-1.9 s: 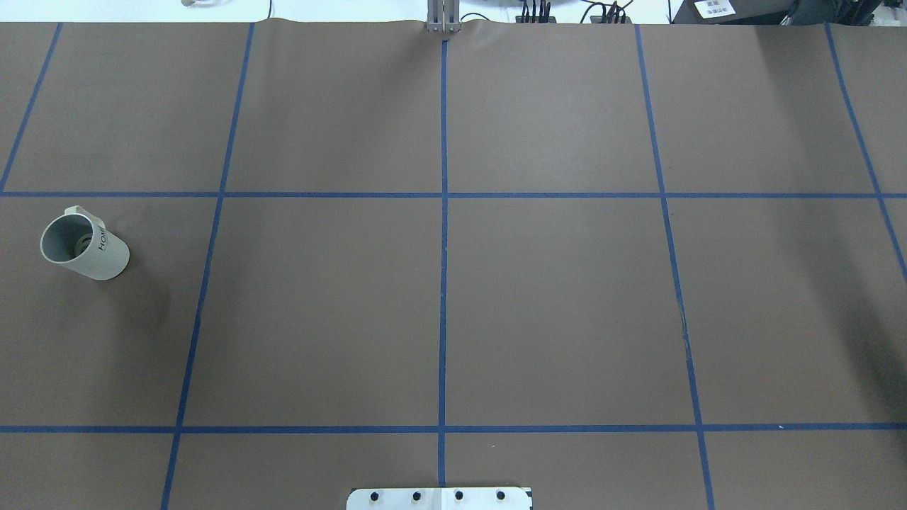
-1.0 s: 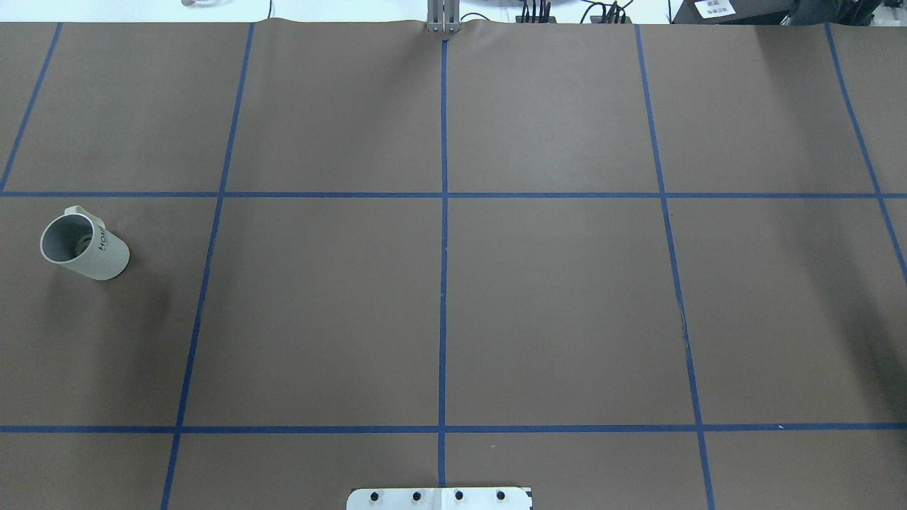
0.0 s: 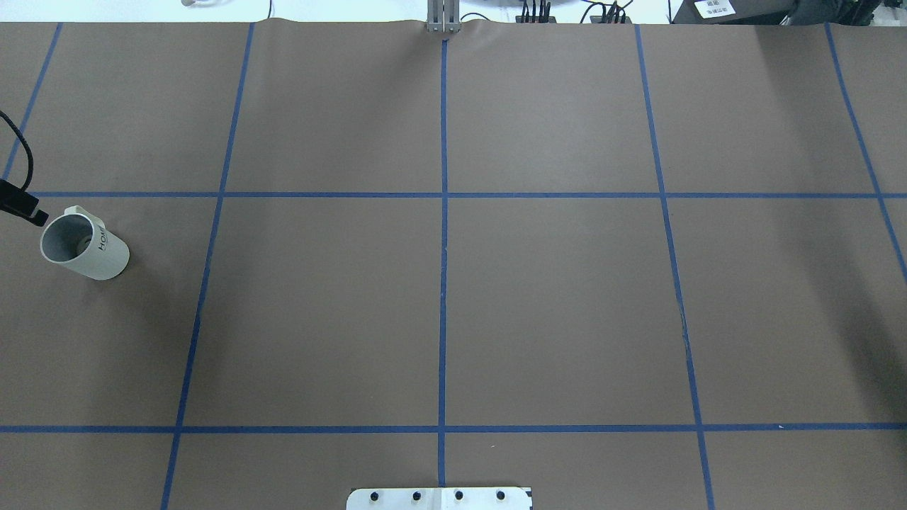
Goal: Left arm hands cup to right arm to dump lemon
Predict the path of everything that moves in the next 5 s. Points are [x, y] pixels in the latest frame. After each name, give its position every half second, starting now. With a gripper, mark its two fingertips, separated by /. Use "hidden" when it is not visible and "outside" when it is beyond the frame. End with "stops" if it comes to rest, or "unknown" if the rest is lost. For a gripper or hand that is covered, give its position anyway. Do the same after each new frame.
white mug: [85, 245] [86, 245] [90, 243] [116, 228] [201, 195] [300, 173] [363, 161] [383, 152] [417, 164] [451, 180] [468, 198]
lemon slice: [86, 246] [86, 246] hidden hidden hidden hidden hidden [386, 160] [417, 169] [450, 185] [467, 203]
robot's left gripper: outside/[43, 224] [26, 235]/[71, 241] [51, 249]/[68, 252] [85, 236]/[88, 236] [167, 200]/[169, 200] [282, 184]/[285, 183] [336, 176]/[339, 175] [352, 167]/[355, 165] [394, 176]/[396, 175] [424, 191]/[426, 189] [440, 211]/[443, 210]
robot's right gripper: outside outside outside [901, 202]/outside [799, 178]/[841, 168] [664, 169]/[710, 170] [534, 191]/[577, 208] [479, 212]/[518, 234] [458, 221]/[509, 222] [460, 227]/[515, 221] [466, 238]/[522, 230]

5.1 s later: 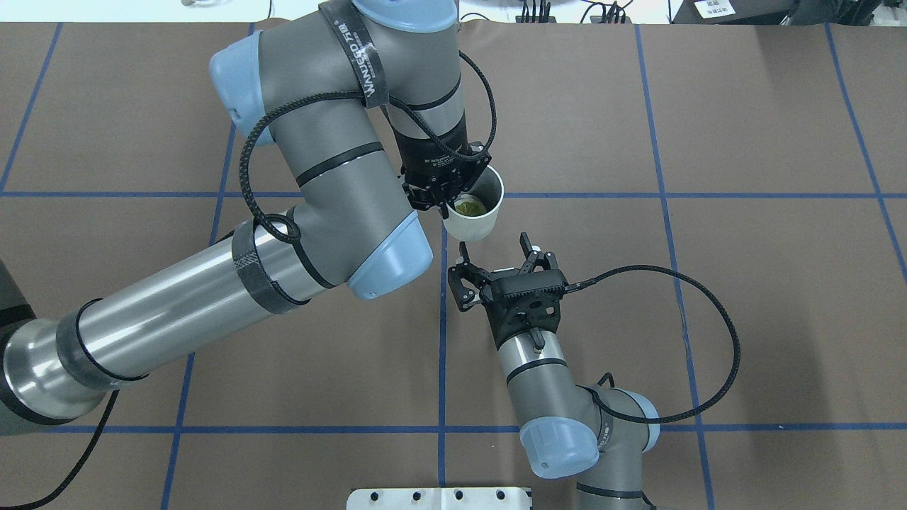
white mug: [473, 203] [480, 206] [483, 211] [486, 216] [489, 218] [492, 220] [493, 221] [493, 219] [508, 213] [572, 200] [729, 205]
lemon slice: [472, 208] [478, 212] [482, 218] [485, 224] [487, 225] [490, 227] [492, 228] [492, 228] [505, 222] [550, 210] hidden
robot's left gripper: [446, 213]/[449, 212] [454, 216]/[457, 214] [457, 222]/[460, 221] [459, 228]/[462, 226] [462, 229]/[465, 228] [465, 231]/[468, 230] [467, 232]/[469, 231] [457, 222]/[484, 210] [430, 184]/[496, 152] [422, 177]/[488, 144] [412, 179]/[477, 147]
robot's right gripper: [466, 242]/[521, 234] [456, 255]/[513, 243] [455, 249]/[512, 236] [456, 236]/[514, 225] [459, 228]/[517, 217] [461, 227]/[519, 216] [465, 227]/[516, 216] [465, 226]/[516, 216] [472, 223]/[523, 214] [534, 207]/[582, 200] [672, 209]/[715, 203]

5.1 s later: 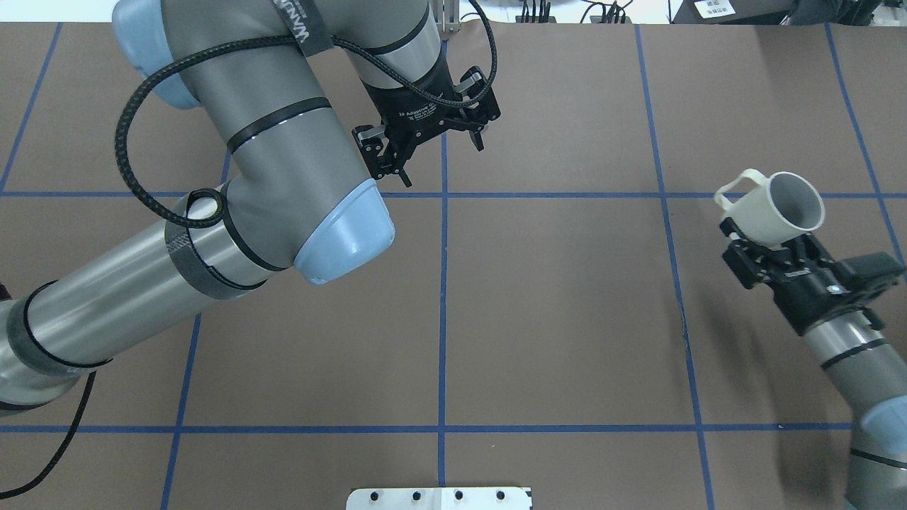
robot's left gripper: [411, 180]/[476, 147] [409, 181]/[474, 149] [404, 182]/[468, 151] [405, 182]/[469, 150] [404, 180]/[468, 148] [401, 174]/[465, 143] [397, 167]/[460, 136] [394, 160]/[457, 129] [392, 154]/[455, 123] stops
robot's right gripper: [722, 215]/[764, 209] [906, 238]/outside outside outside outside outside outside outside outside outside outside

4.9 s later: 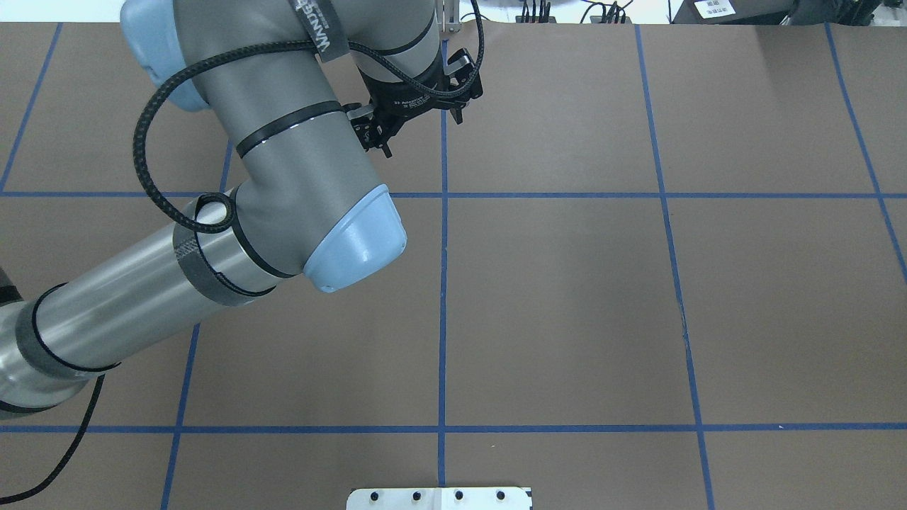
white mug: hidden hidden hidden [872, 233] [725, 205] [550, 193] [498, 212] [449, 230] [447, 212] stops
robot's left gripper: [390, 150]/[454, 120] [395, 156]/[460, 126] [398, 159]/[462, 129] [406, 164]/[471, 135] [410, 161]/[475, 130] [399, 144]/[465, 114] [383, 150]/[449, 123] [375, 166]/[440, 143] [385, 190]/[431, 175] [398, 217]/[436, 206] [400, 221]/[438, 209]
robot's right gripper: outside outside outside outside/[865, 232] [693, 194]/[697, 212] [514, 198]/[553, 206] [450, 223]/[498, 220] [428, 243]/[477, 236] [419, 220]/[471, 216] [420, 201]/[472, 200] [420, 206]/[473, 206]

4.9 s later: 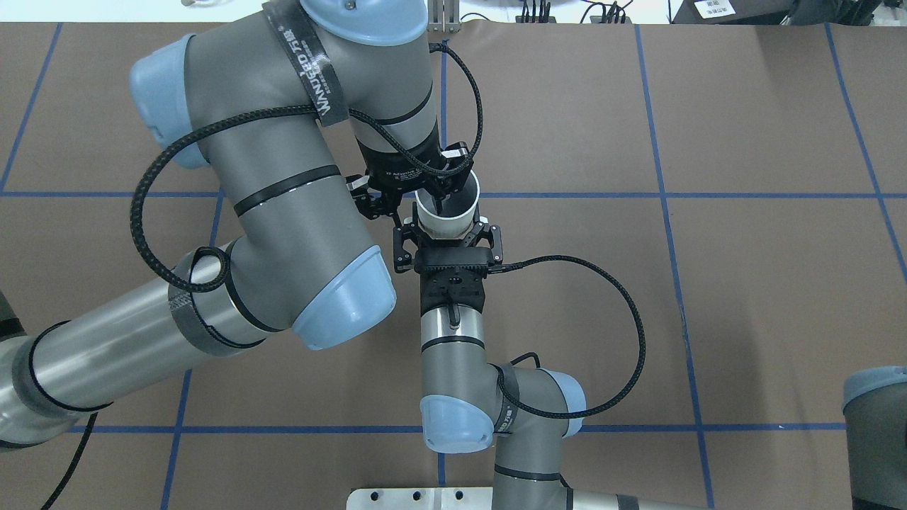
white mug: [446, 203] [444, 217] [444, 218] [445, 217] [445, 216] [448, 215] [453, 213] [408, 207] [331, 200] [231, 198] [104, 211]
robot's left gripper: [400, 220]/[437, 209] [402, 221]/[438, 210] [404, 224]/[435, 214] [408, 226]/[432, 218] [410, 226]/[430, 220] [419, 224]/[423, 223] [422, 223]/[426, 222] [413, 196]/[416, 195] [329, 195]/[332, 194] [195, 203]/[198, 203] [67, 209]/[70, 210]
robot's right gripper: [420, 203]/[473, 203] [418, 216]/[471, 215] [418, 218]/[471, 217] [418, 216]/[472, 215] [418, 214]/[471, 213] [418, 213]/[471, 212] [418, 217]/[478, 216] [434, 231]/[491, 228] [470, 225]/[526, 217] [560, 188]/[612, 173] [750, 156]/[799, 132]

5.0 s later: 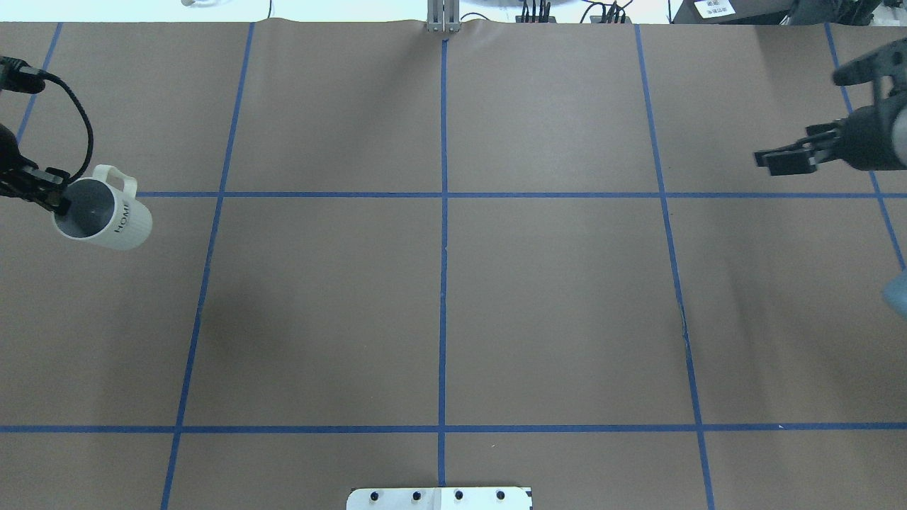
white mug: [103, 211] [53, 215] [60, 229] [62, 240] stops
robot's left gripper: [67, 209]/[70, 210] [11, 209]/[13, 210] [24, 228]/[26, 228] [25, 237]/[28, 237] outside/[36, 228] outside outside outside outside outside outside
robot's right gripper: [751, 156]/[801, 132] outside outside outside outside outside outside outside outside outside outside

